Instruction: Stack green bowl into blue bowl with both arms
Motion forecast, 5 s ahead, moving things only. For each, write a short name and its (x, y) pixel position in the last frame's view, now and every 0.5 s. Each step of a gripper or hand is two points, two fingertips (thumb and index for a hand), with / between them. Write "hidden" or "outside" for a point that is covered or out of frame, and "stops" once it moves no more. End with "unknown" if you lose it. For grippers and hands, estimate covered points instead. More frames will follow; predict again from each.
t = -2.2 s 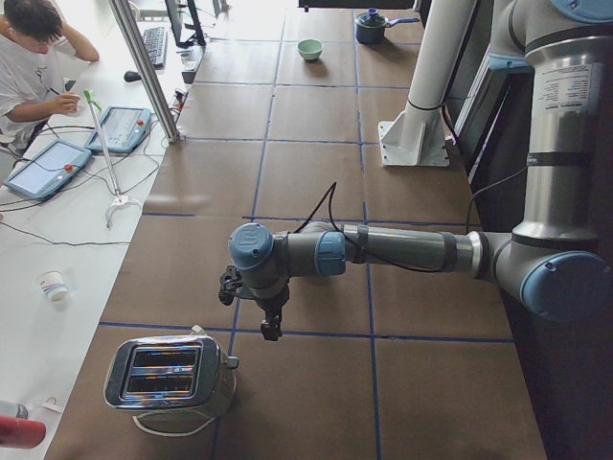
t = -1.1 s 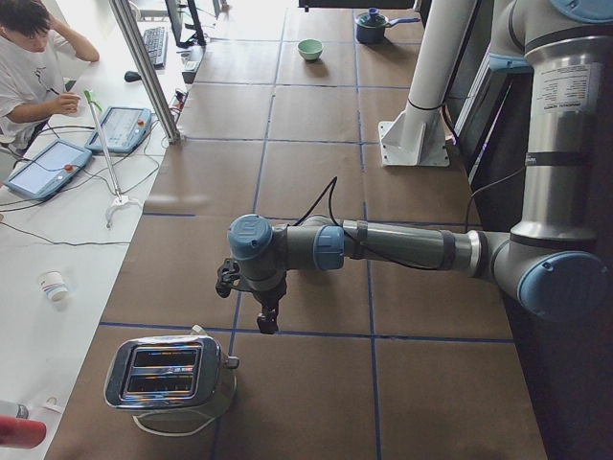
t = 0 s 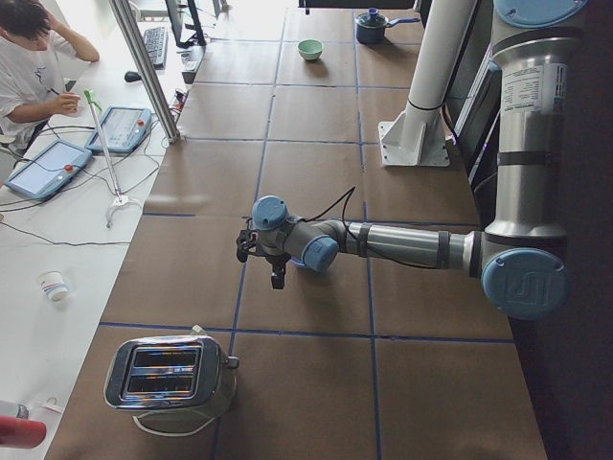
blue bowl: (306, 256) hidden hidden hidden (301, 141) (314, 133) stops
human hand on the right: (46, 24)/(41, 13) (44, 22)/(40, 11) (43, 21)/(38, 9) (41, 20)/(35, 8) (39, 19)/(32, 6) (35, 16)/(28, 5) stops
robot's left gripper: (282, 285)/(285, 258) (301, 270)/(302, 246) (303, 258)/(303, 252) (290, 205)/(290, 204) (308, 149)/(308, 148) (317, 145)/(317, 144) (318, 147)/(318, 144) (306, 141)/(305, 124) (301, 137)/(300, 119) stops
robot's right gripper: (309, 18)/(308, 11) (309, 19)/(308, 12) (309, 19)/(307, 12) (308, 19)/(306, 12) (308, 19)/(306, 13) (309, 19)/(307, 13) (309, 21)/(307, 14) (311, 26)/(309, 20) (312, 38)/(310, 32) (311, 52)/(311, 46) (310, 52)/(310, 51)

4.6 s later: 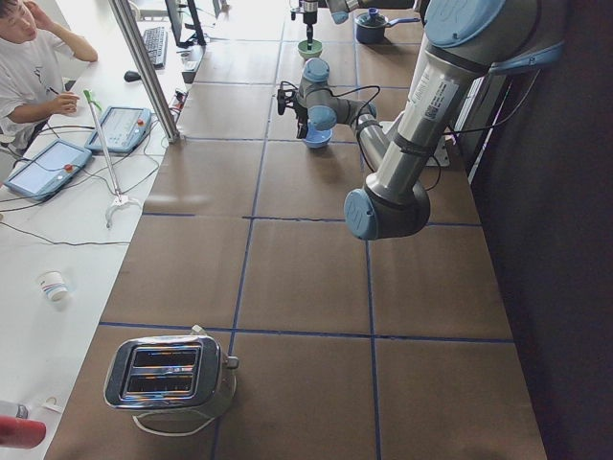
green bowl: (309, 49) (308, 49) (308, 52) (311, 81) (315, 110) (315, 120) (315, 128) stops
human hand on the right: (32, 16)/(24, 4) (31, 16)/(23, 4) (31, 16)/(23, 4) (31, 17)/(23, 4) (31, 17)/(23, 5) (31, 18)/(23, 6) (32, 19)/(24, 6) (32, 19)/(24, 7) (36, 13)/(35, 4) (49, 11)/(51, 5) (59, 14)/(60, 9)
robot's left gripper: (300, 138)/(299, 120) (297, 132)/(297, 114) (290, 115)/(289, 95) (285, 111)/(284, 90) (285, 114)/(284, 93) (285, 115)/(284, 93) (285, 115)/(284, 94) (285, 120)/(284, 98) (283, 162)/(286, 142) (265, 226)/(274, 206) (254, 299)/(268, 271)
robot's right gripper: (311, 53)/(311, 48) (310, 51)/(310, 51) (309, 53)/(309, 53) (311, 89)/(312, 89) (317, 111)/(317, 111) (316, 118)/(316, 117) (314, 118)/(315, 117) (313, 107)/(316, 104) (302, 70)/(305, 66) (300, 26)/(299, 19) (304, 8)/(300, 1)

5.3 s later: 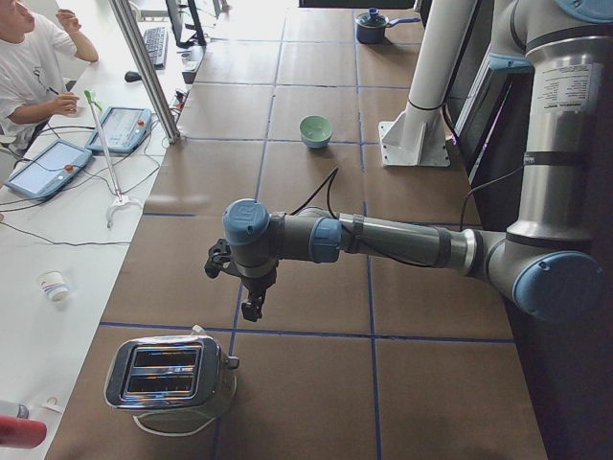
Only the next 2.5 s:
human hand on the left: (75, 95)/(79, 99) (54, 72)/(59, 74) (33, 50)/(40, 50) (12, 28)/(20, 25) (29, 49)/(37, 47) (40, 62)/(48, 60)
human hand on the right: (58, 15)/(59, 11) (59, 24)/(62, 24) (59, 32)/(64, 38) (59, 40)/(66, 52) stops
robot's left gripper: (260, 317)/(270, 285) (251, 317)/(260, 283) (253, 307)/(261, 274) (264, 313)/(271, 280) (267, 314)/(273, 280) (272, 313)/(279, 280)

